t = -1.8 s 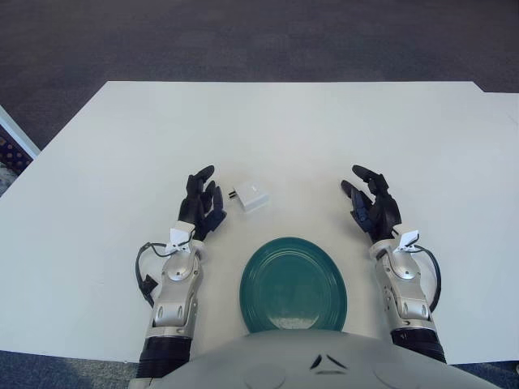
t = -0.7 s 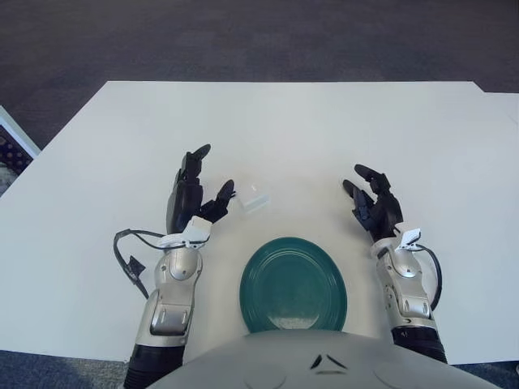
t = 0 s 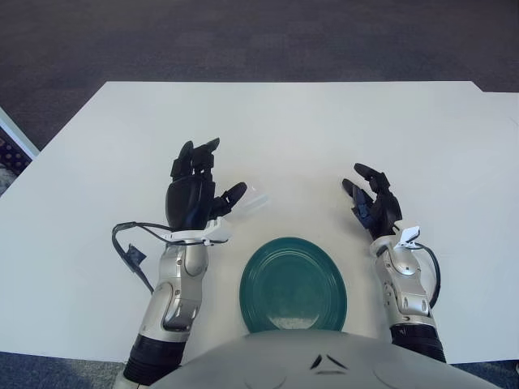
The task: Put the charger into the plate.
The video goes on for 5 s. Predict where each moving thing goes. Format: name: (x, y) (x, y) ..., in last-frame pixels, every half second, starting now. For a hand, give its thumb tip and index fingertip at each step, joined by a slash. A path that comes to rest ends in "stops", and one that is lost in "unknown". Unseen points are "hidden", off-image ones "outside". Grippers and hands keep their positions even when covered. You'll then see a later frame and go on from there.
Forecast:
left robot hand: (245, 184)/(218, 139) (247, 182)/(222, 139) (251, 182)/(229, 139) (262, 184)/(239, 145) (264, 187)/(242, 149) (266, 191)/(244, 154) (266, 197)/(247, 161) (265, 201)/(249, 167) (264, 201)/(248, 170) (262, 202)/(247, 173) (259, 207)/(246, 175)

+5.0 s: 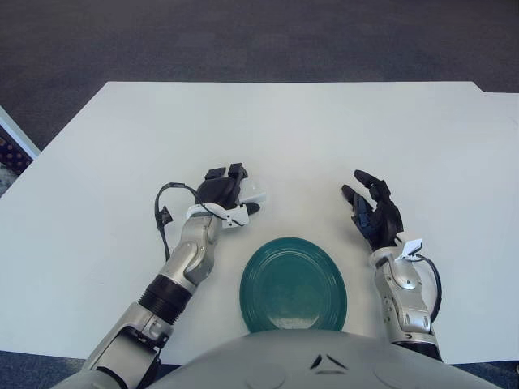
white charger: (248, 191) (249, 191) (250, 191) (251, 182) (247, 177) (245, 179) (245, 180) (244, 182) (247, 179) (253, 170) (264, 176)
left robot hand: (259, 207)/(246, 175) (255, 209)/(246, 174) (251, 210)/(246, 174) (255, 199)/(246, 166) (247, 190)/(247, 158) (244, 192)/(246, 159) (243, 193)/(247, 161) (242, 196)/(247, 163) (243, 193)/(249, 160) (246, 188)/(256, 148) (254, 195)/(270, 149)
right robot hand: (357, 194)/(355, 172) (358, 194)/(355, 172) (360, 194)/(357, 171) (366, 192)/(360, 169) (369, 193)/(362, 170) (368, 193)/(362, 171) (367, 192)/(361, 171) stops

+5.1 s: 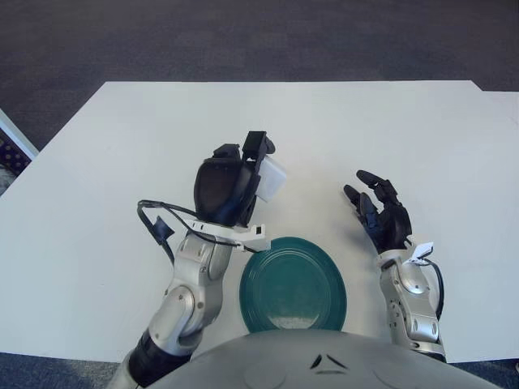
white charger: (266, 177) (276, 211) (286, 245) (288, 257) (289, 264) (287, 263) (289, 266) (289, 263) (296, 265) (301, 272) (303, 276)
left robot hand: (255, 197)/(273, 150) (262, 226)/(289, 184) (269, 255)/(305, 218) (272, 265)/(309, 231) (274, 271)/(310, 239) (273, 269)/(309, 240) (275, 271)/(311, 241) (277, 276)/(312, 246) (284, 279)/(312, 243) (294, 283)/(310, 240) (298, 283)/(306, 238)

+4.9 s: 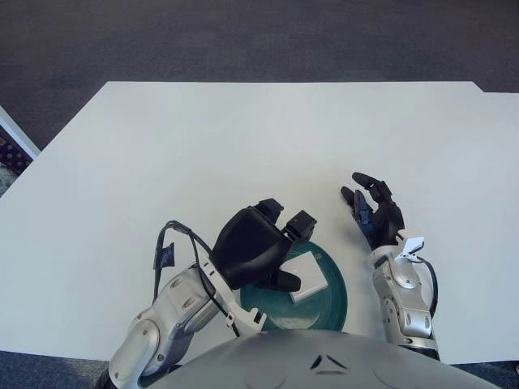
left robot hand: (299, 284)/(307, 239) (294, 277)/(302, 232) (290, 240)/(293, 196) (269, 211)/(272, 174) (221, 194)/(233, 170) (200, 186)/(212, 171) (212, 194)/(219, 177) (215, 198)/(222, 181) stops

